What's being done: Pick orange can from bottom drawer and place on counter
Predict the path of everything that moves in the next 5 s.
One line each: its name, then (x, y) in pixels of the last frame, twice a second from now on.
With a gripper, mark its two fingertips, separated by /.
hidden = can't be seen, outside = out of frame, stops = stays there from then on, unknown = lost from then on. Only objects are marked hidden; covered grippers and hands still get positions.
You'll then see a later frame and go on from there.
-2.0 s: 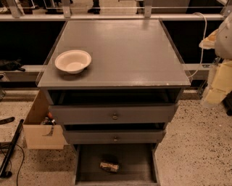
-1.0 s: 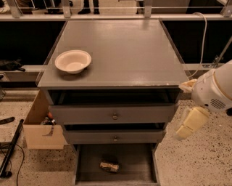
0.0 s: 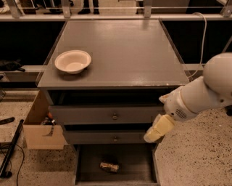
robot gripper: (146, 139)/(159, 99) (142, 142)/(158, 104) (137, 144)/(156, 109) (133, 148)/(153, 115) (127, 153)/(148, 123) (123, 156)/(145, 128) (121, 157)/(142, 131) (120, 160)/(140, 134) (127, 161)/(147, 134) (126, 164)/(143, 137) (127, 168)/(141, 140)

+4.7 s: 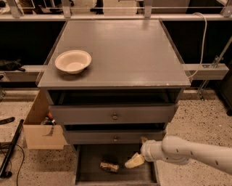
robot gripper: (126, 165)/(142, 137) (127, 169)/(141, 141) (125, 170)/(138, 142) (121, 174)/(133, 145) (119, 179)/(130, 150) (117, 179)/(127, 151) (115, 179)/(124, 152) (112, 180)/(122, 153) (111, 179)/(120, 153) (109, 179)/(118, 153) (108, 178)/(116, 154)

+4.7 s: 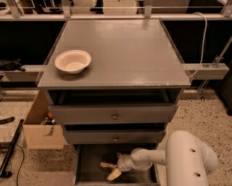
orange can: (109, 167) (109, 167) (108, 166) (108, 166) (108, 166) (112, 166) (118, 166) (125, 165) (130, 164) (130, 164) (132, 160)
robot gripper: (108, 179)/(117, 153) (108, 177)/(116, 155) (108, 171)/(112, 161) (108, 170)/(112, 161) (108, 170)/(112, 161) (112, 170)/(116, 161) (118, 170)/(121, 160) (124, 170)/(128, 159) (130, 169)/(133, 157) (130, 169)/(133, 157) (131, 166)/(134, 154)

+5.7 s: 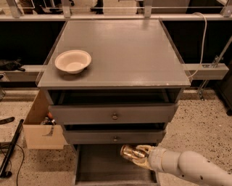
orange can: (134, 154) (134, 149) (136, 138) (142, 126) (148, 114) (157, 94) (161, 82) (161, 70) (160, 59) (156, 51) (144, 56)
robot gripper: (133, 160)/(136, 147) (133, 156)/(137, 142) (136, 146)/(139, 131) (141, 135)/(146, 119) (147, 123)/(153, 107) (156, 104)/(161, 86) (159, 93)/(165, 74) (159, 80)/(165, 62) (158, 67)/(163, 51) (154, 58)/(159, 43) (143, 62)/(146, 48)

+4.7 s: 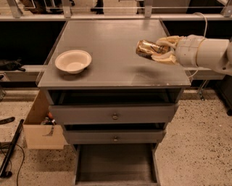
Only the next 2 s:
orange can: (153, 50) (142, 57) (138, 58) stops
robot gripper: (152, 57)/(157, 43) (142, 62)/(145, 48) (138, 64)/(142, 50) (137, 69)/(142, 50) (136, 74)/(142, 49)

